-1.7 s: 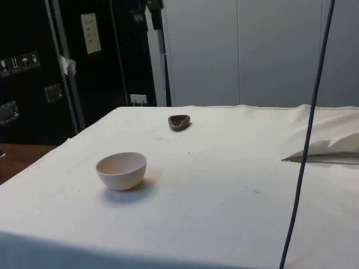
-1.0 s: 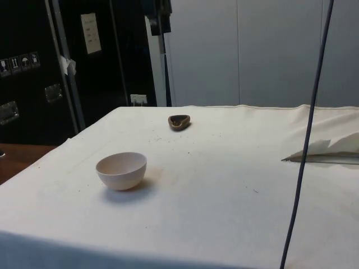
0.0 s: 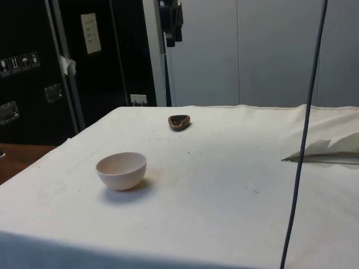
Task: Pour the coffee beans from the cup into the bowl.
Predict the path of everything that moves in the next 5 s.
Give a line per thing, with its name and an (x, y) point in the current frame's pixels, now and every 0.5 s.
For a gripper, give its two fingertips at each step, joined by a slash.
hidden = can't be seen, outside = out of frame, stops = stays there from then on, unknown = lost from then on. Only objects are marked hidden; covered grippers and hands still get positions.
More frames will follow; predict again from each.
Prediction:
black robot gripper: (171, 46)/(178, 41) (174, 57)/(182, 50) (178, 68)/(185, 60) (182, 79)/(188, 69) (180, 88)/(185, 80) (178, 97)/(183, 90) (177, 104)/(183, 97) (178, 108)/(184, 102) (178, 113)/(184, 107) (179, 116)/(185, 110) (180, 117)/(186, 111)

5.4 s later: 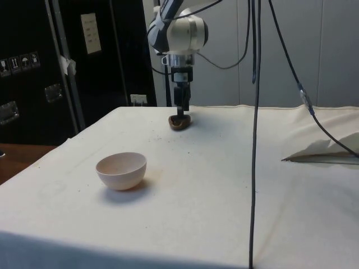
small brown cup: (179, 122) (179, 122) (179, 122) (179, 122) (179, 122) (179, 122) (179, 122) (180, 120) (179, 121) (173, 113) (169, 106)
black robot gripper: (181, 117)/(186, 111) (179, 118)/(185, 112) (181, 119)/(187, 113) (181, 119)/(186, 113) (180, 119)/(186, 113) (179, 119)/(185, 113) (181, 119)/(184, 116) (181, 118)/(183, 116) (180, 118)/(182, 116) (175, 110)/(176, 108) (171, 103)/(173, 101)

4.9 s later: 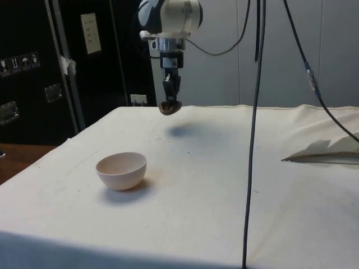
small brown cup: (170, 108) (167, 100) (164, 94) (163, 90) (161, 90) (159, 90) (155, 92) (150, 96) (147, 99) (143, 102) (140, 105)
black robot gripper: (172, 104)/(173, 103) (168, 96)/(170, 95) (166, 91)/(168, 89) (166, 86)/(167, 85) (164, 86)/(166, 84) (162, 86)/(164, 84) (158, 88)/(159, 86) (153, 91)/(154, 90) (150, 94)/(151, 92) (146, 96)/(148, 95) (143, 99)/(145, 97)

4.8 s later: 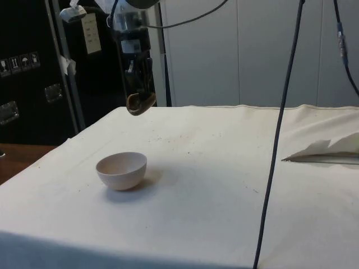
small brown cup: (141, 104) (138, 107) (136, 110) (134, 113) (131, 116) (129, 120) (125, 123) (123, 122) (122, 119) (120, 120) (118, 120)
black robot gripper: (144, 98)/(146, 96) (142, 100)/(144, 99) (140, 103)/(141, 101) (137, 105)/(139, 103) (134, 108)/(136, 106) (131, 111)/(133, 109) (127, 113)/(129, 111) (124, 112)/(126, 110) (123, 109)/(125, 107) (122, 110)/(123, 108) (120, 110)/(121, 107)

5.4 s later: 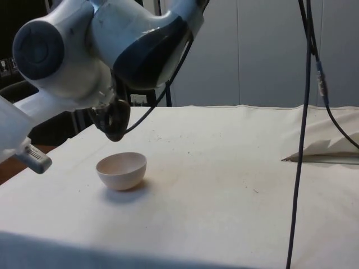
black robot gripper: (118, 109)/(120, 107) (118, 109)/(119, 107) (117, 108)/(119, 106) (117, 107)/(118, 104) (118, 106)/(119, 103) (119, 108)/(120, 106) (120, 111)/(122, 109) (121, 113)/(122, 111) (121, 112)/(122, 109) (121, 108)/(122, 106) (123, 102)/(124, 100)

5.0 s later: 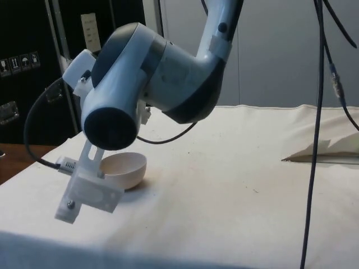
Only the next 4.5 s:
small brown cup: hidden hidden hidden hidden hidden hidden hidden (171, 80) (176, 85) (181, 90)
black robot gripper: (123, 102)/(124, 100) (128, 88)/(130, 85) (137, 76)/(138, 74) (148, 67)/(149, 64) (154, 62)/(155, 60) (160, 65)/(162, 63) (167, 67)/(168, 65) (173, 70)/(175, 68) (178, 75)/(180, 73) (182, 81)/(184, 79)

